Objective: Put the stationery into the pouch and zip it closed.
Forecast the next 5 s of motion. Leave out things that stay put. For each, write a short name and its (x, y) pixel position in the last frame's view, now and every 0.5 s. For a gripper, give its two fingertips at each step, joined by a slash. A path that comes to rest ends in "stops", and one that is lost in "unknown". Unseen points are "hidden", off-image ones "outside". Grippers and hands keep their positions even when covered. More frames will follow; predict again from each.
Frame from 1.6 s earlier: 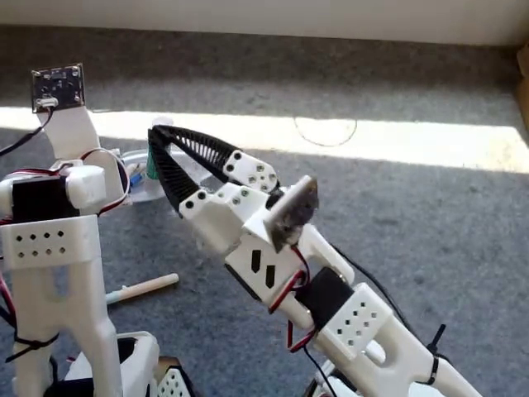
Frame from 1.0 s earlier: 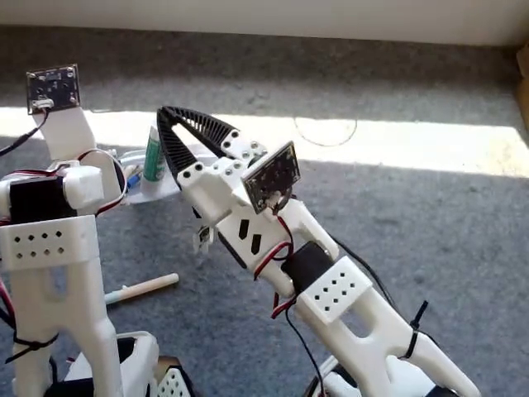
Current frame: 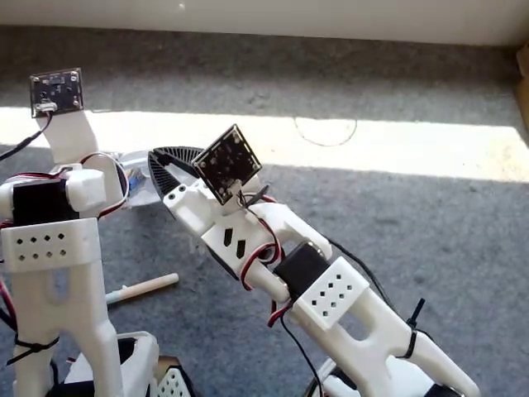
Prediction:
translucent zip pouch: (161, 178) (124, 177) (86, 177) (56, 176) (52, 176) (49, 176) (47, 176) (80, 168) (161, 155) (184, 157) (176, 161)
green glue stick: hidden hidden hidden (49, 187) (44, 189) (40, 191) (38, 192) (68, 182) (150, 165) (173, 160) (162, 161)
pastel blue and peach pen: (121, 294) (121, 294) (121, 294) (121, 294) (123, 293) (125, 291) (144, 274) (204, 252) (274, 254) (306, 252) (312, 253)
left gripper: (122, 176)/(126, 176) (85, 184)/(90, 184) (48, 192)/(53, 192) (18, 198)/(23, 198) (15, 199)/(20, 199) (12, 200)/(17, 200) (10, 200)/(15, 200) (41, 188)/(46, 188) (117, 163)/(122, 163) (137, 160)/(142, 160) (128, 164)/(133, 164)
right gripper: (150, 153)/(154, 150) (152, 201)/(160, 191) (155, 249)/(166, 233) (154, 288)/(168, 268) (141, 290)/(150, 274) (128, 292)/(133, 281) (137, 277)/(140, 268) (193, 252)/(198, 243) (261, 251)/(267, 242) (291, 244)/(301, 235) (301, 237)/(319, 221)

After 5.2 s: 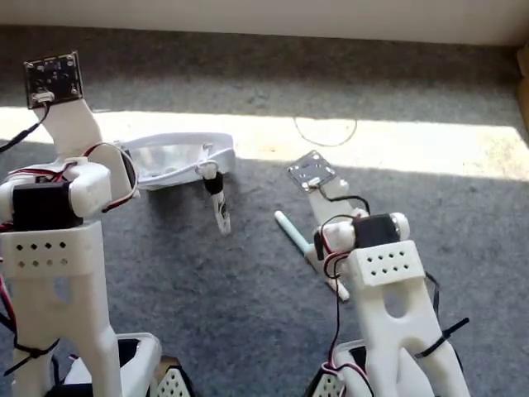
pastel blue and peach pen: (312, 255) hidden hidden hidden (311, 256) (314, 263) (320, 272) hidden hidden hidden (245, 206)
right gripper: (303, 233)/(326, 215) (292, 227)/(315, 211) (281, 221)/(305, 207) (273, 218)/(296, 205) (277, 222)/(291, 214) (283, 228)/(292, 221) (284, 228)/(294, 220) (275, 219)/(285, 211) (260, 207)/(272, 200) (239, 194)/(252, 184) (209, 180)/(224, 167)

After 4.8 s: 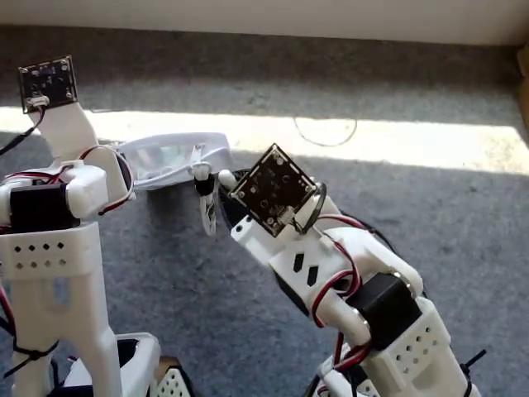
pastel blue and peach pen: (256, 211) (229, 199) (208, 184) (195, 170) (185, 157) (179, 147) (177, 143) (175, 138) (178, 138) (187, 139) (189, 145)
right gripper: (220, 184)/(235, 171) (192, 175)/(207, 160) (170, 162)/(185, 146) (158, 147)/(174, 132) (153, 134)/(170, 118) (155, 122)/(174, 107) (156, 112)/(175, 98) (157, 102)/(176, 89) (161, 103)/(180, 93) (174, 110)/(193, 102) (181, 122)/(199, 114)

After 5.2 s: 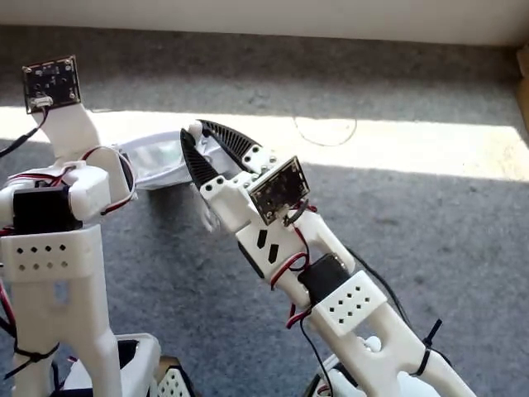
translucent zip pouch: (174, 160) (174, 160) (174, 160) (173, 161) (173, 162) (173, 162) (173, 162) (173, 163) (175, 164) (176, 165) (190, 179)
green glue stick: (163, 158) (163, 158) (163, 158) (164, 160) (164, 160) (164, 160) (164, 160) (165, 161) (166, 163) (167, 165) (184, 182)
pastel blue and peach pen: (188, 150) (182, 155) (182, 156) (181, 161) (180, 163) (180, 163) (180, 163) (180, 164) (181, 166) (182, 168) (191, 182)
left gripper: (126, 167)/(131, 167) (126, 167)/(131, 167) (125, 168)/(130, 168) (125, 168)/(130, 168) (125, 168)/(130, 168) (125, 168)/(130, 168) (125, 168)/(130, 168) (125, 168)/(130, 168) (127, 167)/(132, 167) (129, 167)/(134, 167) (157, 168)/(162, 169)
right gripper: (182, 129)/(198, 121) (188, 139)/(211, 121) (188, 139)/(212, 120) (176, 148)/(198, 128) (178, 156)/(190, 145) (184, 167)/(197, 155) (188, 180)/(212, 157) (190, 188)/(217, 162) (189, 188)/(206, 172) (188, 188)/(196, 183) (219, 227)/(226, 220)

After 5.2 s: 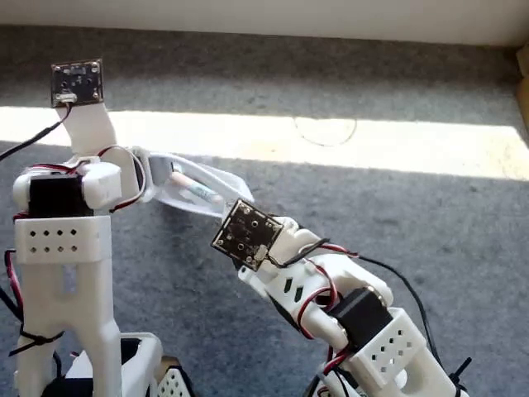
translucent zip pouch: (195, 184) (221, 176) (246, 172) (310, 197) (311, 199) (313, 195) (320, 185) stops
green glue stick: (190, 187) hidden hidden hidden (275, 164) (276, 164) (279, 162) (279, 163) (279, 164) (279, 166) (280, 173)
pastel blue and peach pen: (193, 187) (234, 190) (254, 206) (274, 215) (273, 210) (283, 207) (297, 197) (298, 197) (299, 198) stops
left gripper: (167, 168)/(172, 170) (218, 159)/(222, 162) (259, 160)/(263, 164) (306, 187)/(310, 192) (279, 148)/(309, 177) (245, 154)/(279, 192) (240, 176)/(270, 220) (253, 184)/(276, 226) (267, 192)/(284, 230) (278, 198)/(290, 234) (274, 195)/(291, 232)
right gripper: (229, 240)/(236, 232) (242, 252)/(251, 244) (245, 260)/(254, 253) (246, 263)/(257, 255) (247, 265)/(258, 257) (261, 261)/(273, 252) (286, 242)/(301, 233) (290, 243)/(305, 232) (292, 245)/(308, 233) (293, 248)/(311, 235) (289, 252)/(310, 240)

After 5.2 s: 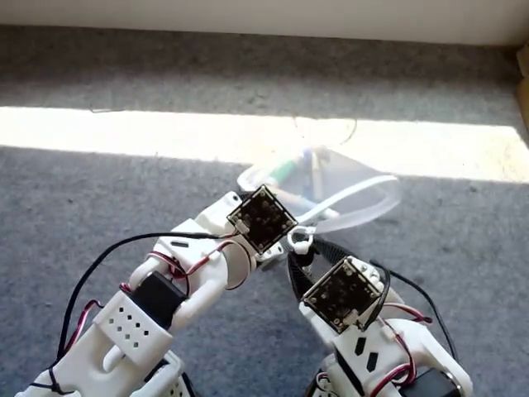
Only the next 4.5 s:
translucent zip pouch: (318, 187) (317, 184) (316, 177) (314, 172) (313, 169) stops
pastel blue and peach pen: (300, 201) (299, 198) (296, 195) (294, 192) stops
left gripper: (274, 196)/(292, 232) (291, 202)/(299, 232) (294, 205)/(296, 214) (292, 200)/(295, 205) stops
right gripper: (289, 252)/(310, 240) (291, 253)/(312, 241) (293, 252)/(314, 239) (305, 227)/(327, 218) (319, 208)/(341, 200) (333, 184)/(354, 180) (362, 169)/(371, 169) (351, 199)/(383, 191) (321, 227)/(371, 207) (306, 222)/(355, 201)

